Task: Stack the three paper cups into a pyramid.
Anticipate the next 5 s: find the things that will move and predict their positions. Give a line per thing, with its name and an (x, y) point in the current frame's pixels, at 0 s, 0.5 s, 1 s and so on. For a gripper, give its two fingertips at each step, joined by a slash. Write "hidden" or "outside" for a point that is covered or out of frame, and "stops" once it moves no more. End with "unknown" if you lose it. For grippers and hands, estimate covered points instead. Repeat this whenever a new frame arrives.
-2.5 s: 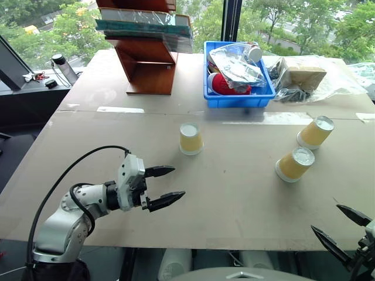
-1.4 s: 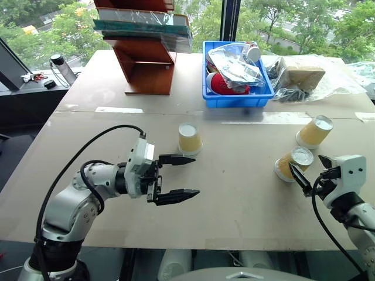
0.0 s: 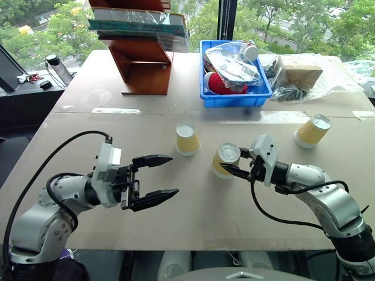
yellow paper cup: (226, 160) (213, 162) (209, 161) stops
yellow paper cup: (312, 131) (312, 131) (312, 131) (312, 131) (312, 131) (312, 131) (312, 130) (298, 131) (237, 160) (236, 166) (236, 166)
left gripper: (173, 158)/(179, 190) (171, 160)/(176, 192) (155, 166)/(162, 194) (157, 158)/(164, 187) (174, 143)/(181, 175) (177, 142)/(184, 174) (176, 140)/(184, 172) (173, 147)/(179, 179) (169, 151)/(175, 181) (169, 151)/(175, 181) (168, 146)/(176, 174)
right gripper: (229, 149)/(220, 163) (215, 150)/(207, 166) (214, 144)/(207, 170) (284, 108)/(263, 129) (314, 115)/(298, 122) (318, 118)/(304, 122) (317, 118)/(302, 122) (306, 119)/(293, 126) (241, 143)/(232, 163) (240, 149)/(230, 168) (239, 148)/(226, 175)

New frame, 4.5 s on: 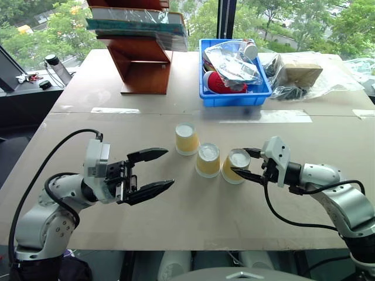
yellow paper cup: (188, 139) (188, 139) (188, 139) (188, 139) (188, 139) (189, 138) (187, 131) (196, 117) (235, 122) (231, 131) (227, 140)
left gripper: (169, 151)/(175, 181) (168, 146)/(176, 174) (156, 127)/(171, 144) (172, 125)/(186, 142) (182, 125)/(195, 142) (184, 126)/(196, 143) (184, 125)/(193, 136) (194, 112)/(203, 124) (234, 115)/(240, 132) (226, 120)/(232, 140) (219, 126)/(224, 148)
right gripper: (240, 149)/(230, 168) (239, 148)/(226, 175) (251, 139)/(241, 174) (261, 144)/(250, 183) (277, 142)/(266, 182) (298, 133)/(291, 174) (302, 131)/(296, 172) (297, 137)/(290, 175) (304, 141)/(294, 178) (309, 145)/(297, 181) (313, 148)/(300, 184)

